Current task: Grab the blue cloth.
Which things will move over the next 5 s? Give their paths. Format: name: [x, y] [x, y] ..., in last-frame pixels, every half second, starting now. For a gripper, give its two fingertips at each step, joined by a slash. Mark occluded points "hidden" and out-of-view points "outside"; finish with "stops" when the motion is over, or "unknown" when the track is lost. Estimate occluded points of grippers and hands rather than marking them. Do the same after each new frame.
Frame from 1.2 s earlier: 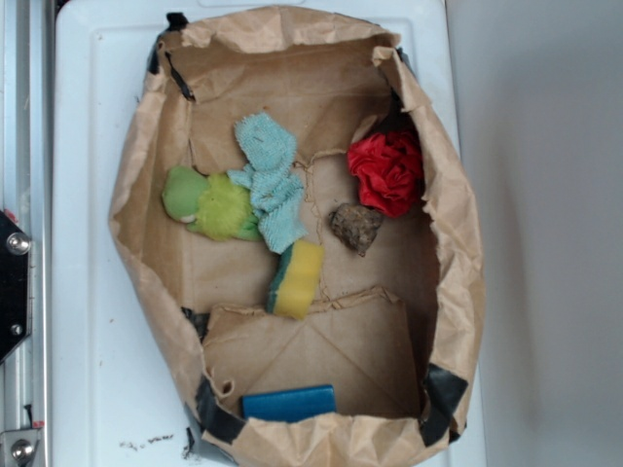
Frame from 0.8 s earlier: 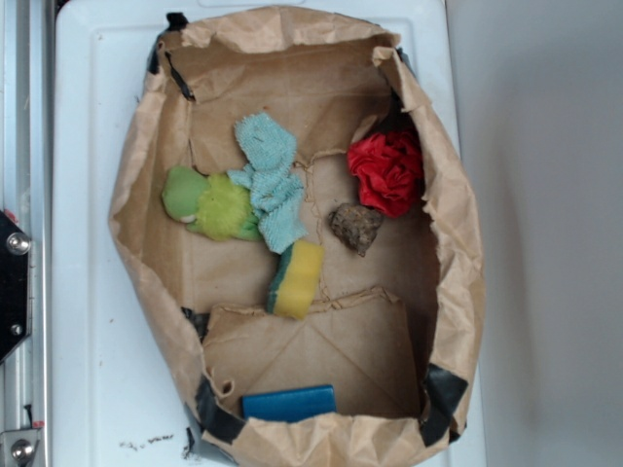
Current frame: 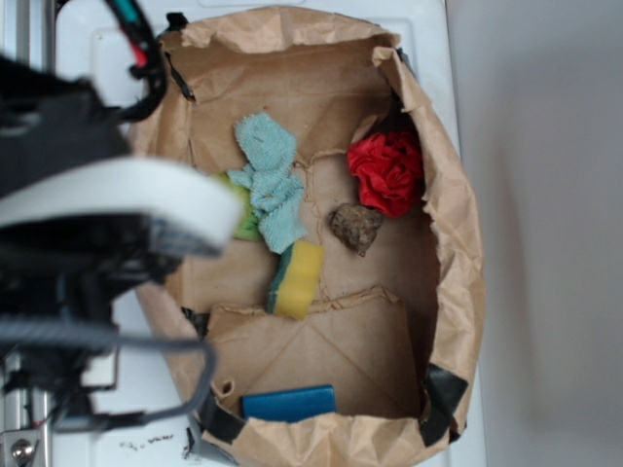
robot's right gripper: [138, 204]/[128, 333] [232, 187]/[221, 304] [286, 184]/[279, 294] [316, 167]/[311, 271] [314, 171]/[309, 273] [315, 173]/[308, 275] [317, 196]/[273, 283] [330, 179]/[289, 265] [338, 170]/[301, 257] [324, 185]/[290, 268] [309, 199]/[277, 281]

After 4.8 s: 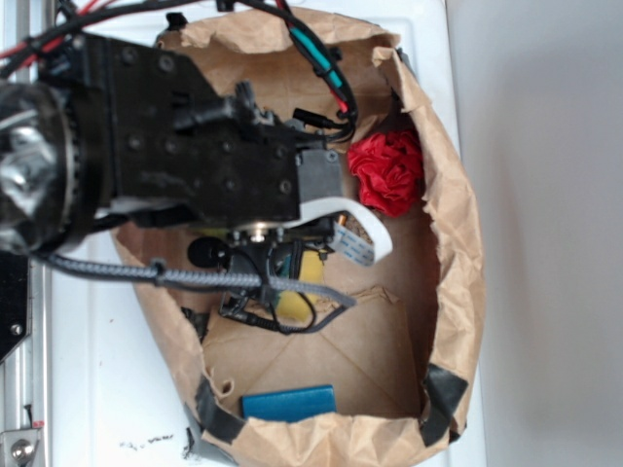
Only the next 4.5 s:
light blue cloth: hidden [270, 183] [270, 183] [278, 182] [283, 181] [283, 183] [287, 196] [291, 212] [295, 229] [274, 204]
yellow and green sponge: [297, 282] [299, 283] [310, 286] [337, 296] [332, 295] [334, 292] [321, 286] [306, 281] [290, 275] [273, 270]
green plush toy: [213, 204] [213, 204] [213, 204] hidden hidden hidden hidden hidden [211, 193] [211, 190]
robot's right gripper: [312, 193]/[279, 275] [305, 208]/[276, 290] [319, 217]/[291, 299] [332, 224]/[306, 304] [319, 238]/[301, 294] [315, 248]/[306, 278] [309, 243]/[303, 269] [307, 233]/[303, 263] [321, 213]/[321, 247] [310, 195]/[313, 230]

